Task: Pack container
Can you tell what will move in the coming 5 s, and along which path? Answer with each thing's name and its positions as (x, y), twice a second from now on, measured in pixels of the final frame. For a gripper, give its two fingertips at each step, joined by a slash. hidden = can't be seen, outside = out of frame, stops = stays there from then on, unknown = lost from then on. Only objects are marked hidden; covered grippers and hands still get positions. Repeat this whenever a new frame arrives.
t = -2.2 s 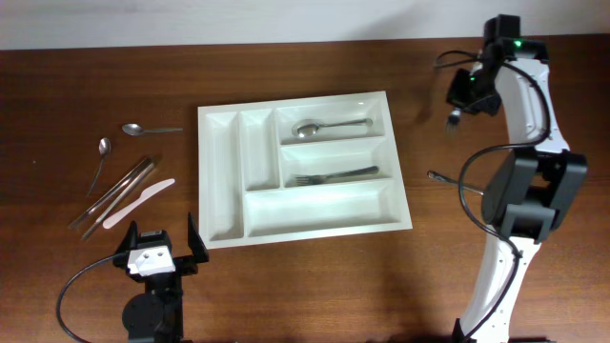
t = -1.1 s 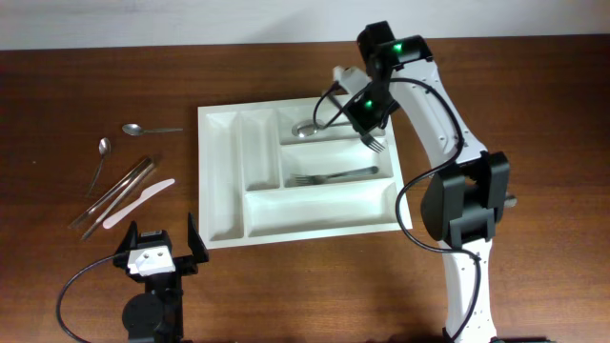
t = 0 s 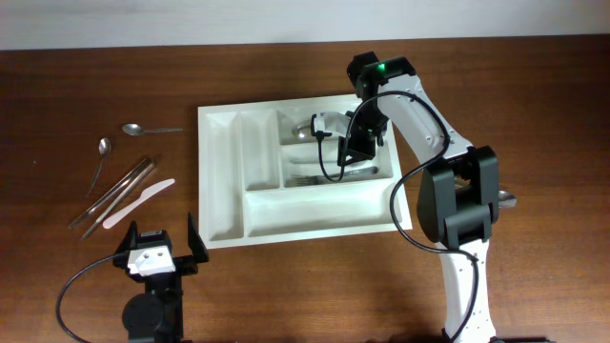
robot's right gripper: (340, 164)/(340, 158) (336, 151)/(340, 137) (363, 123)/(394, 105) (452, 120)/(496, 130) (478, 128)/(525, 138) (485, 115)/(532, 125) (506, 110)/(554, 121) (508, 143)/(555, 161) (498, 173)/(533, 199) (489, 180)/(521, 205) (503, 184)/(533, 212)

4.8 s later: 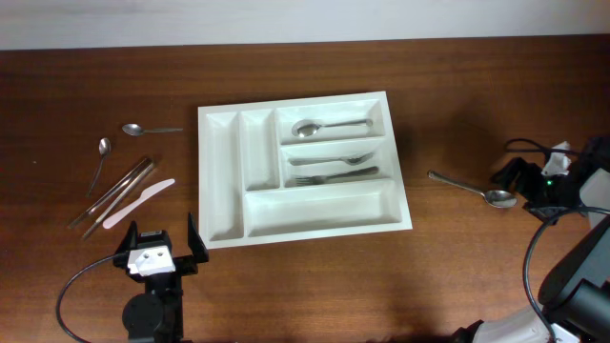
large silver spoon: (474, 190) (474, 190) (474, 190) (465, 187) (457, 182) (453, 179) (451, 178) (464, 161) (471, 156) (464, 173) (462, 180)
robot's right gripper: (494, 179)/(525, 205) (502, 186)/(531, 214) (500, 184)/(524, 212) (479, 180)/(498, 198) (484, 186)/(492, 194) (488, 190)/(489, 191) (489, 189)/(489, 189) (506, 162)/(506, 162) (512, 156)/(512, 156) (505, 184)/(505, 184) (501, 191)/(501, 192)

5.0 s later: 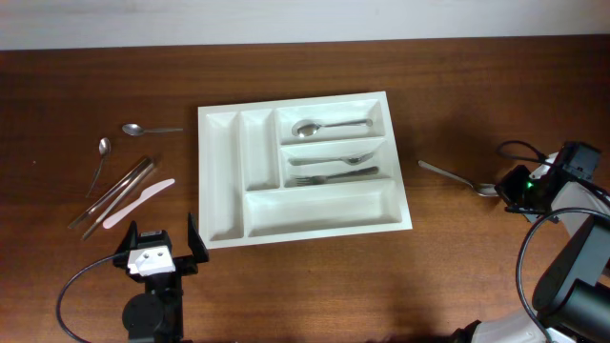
large silver spoon: (462, 180) (467, 183) (464, 181) (458, 177) (453, 171) (447, 157) (434, 131) (422, 106) (381, 108) (340, 118) (330, 134)
robot's right gripper: (501, 191)/(501, 192) (496, 192)/(505, 202) (494, 179)/(502, 188) (487, 182)/(488, 182) (487, 172)/(487, 172) (493, 154)/(493, 154) (504, 120)/(504, 120) (472, 97)/(472, 97) (411, 90)/(411, 90) (371, 104)/(372, 104) (365, 103)/(375, 107)

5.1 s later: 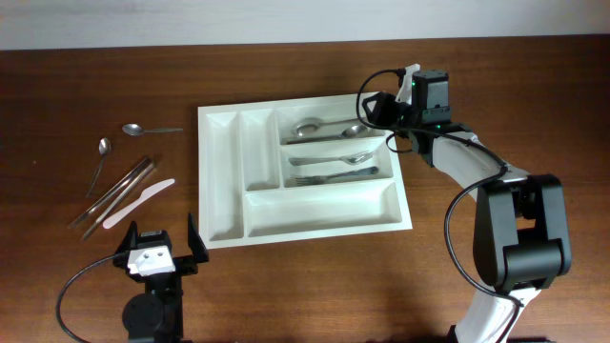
robot's left gripper: (135, 223)/(188, 215) (135, 223)/(188, 215) (136, 223)/(188, 215) (135, 223)/(188, 215) (134, 221)/(187, 212) (123, 211)/(176, 199) (161, 177)/(208, 166) (220, 184)/(251, 172) (129, 197)/(168, 171) (73, 191)/(124, 185) (102, 170)/(144, 179)
robot's right gripper: (364, 103)/(376, 107) (390, 108)/(423, 122) (466, 109)/(509, 122) (476, 134)/(521, 148) stops

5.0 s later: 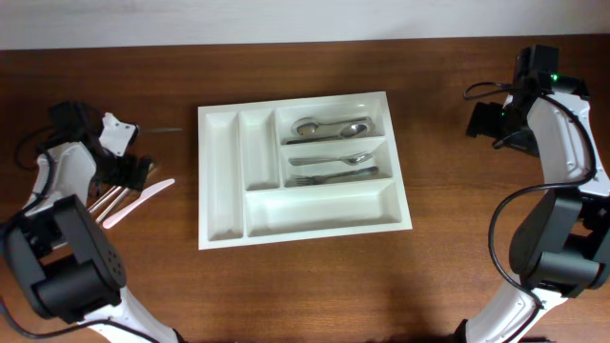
metal tongs: (113, 197) (113, 197) (115, 193) (118, 186) (104, 163) (162, 144) (237, 142) (289, 175) (311, 203) (311, 212) (308, 216)
pink plastic knife: (139, 202) (139, 202) (155, 211) (182, 226) (187, 229) (187, 229) (187, 229) hidden (187, 229) stops
robot's left gripper: (103, 168)/(145, 178) (120, 170)/(151, 178) (134, 173)/(139, 175) (133, 170)/(137, 171) (117, 143)/(123, 145) (183, 116)/(189, 119) (264, 118)/(268, 122) (324, 161)/(326, 167) (340, 202)/(340, 207) (337, 203)/(338, 221) (342, 189)/(342, 214)

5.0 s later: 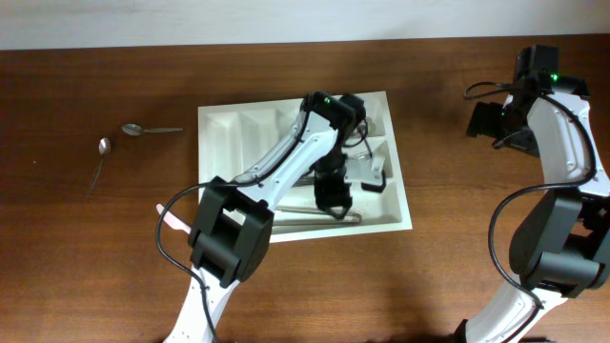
small silver teaspoon: (151, 130) (151, 130) (151, 130) (151, 130) (151, 130) hidden (167, 92) stops
small silver teaspoon: (99, 166) (99, 166) hidden (99, 166) (99, 166) (94, 151) stops
robot's left gripper: (342, 189)/(342, 214) (275, 104)/(295, 130) (165, 110)/(197, 126) (101, 117)/(144, 112) (121, 115)/(156, 105) (131, 127)/(163, 115) (131, 122)/(163, 110) (141, 87)/(171, 80) (153, 90)/(185, 86) (146, 88)/(171, 84) (157, 92)/(181, 90)

